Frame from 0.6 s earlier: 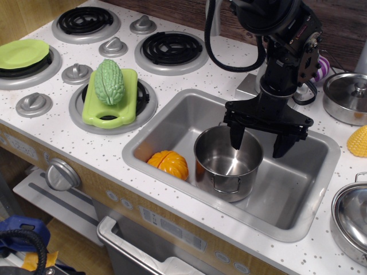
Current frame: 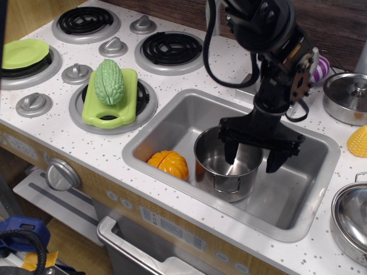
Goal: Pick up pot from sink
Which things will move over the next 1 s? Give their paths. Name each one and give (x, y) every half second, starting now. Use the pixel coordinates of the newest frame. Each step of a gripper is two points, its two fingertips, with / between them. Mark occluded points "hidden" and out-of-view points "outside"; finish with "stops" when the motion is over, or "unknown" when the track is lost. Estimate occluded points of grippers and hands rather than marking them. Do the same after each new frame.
black robot gripper: (230, 164)/(270, 172) (235, 176)/(264, 183) (243, 178)/(257, 183)

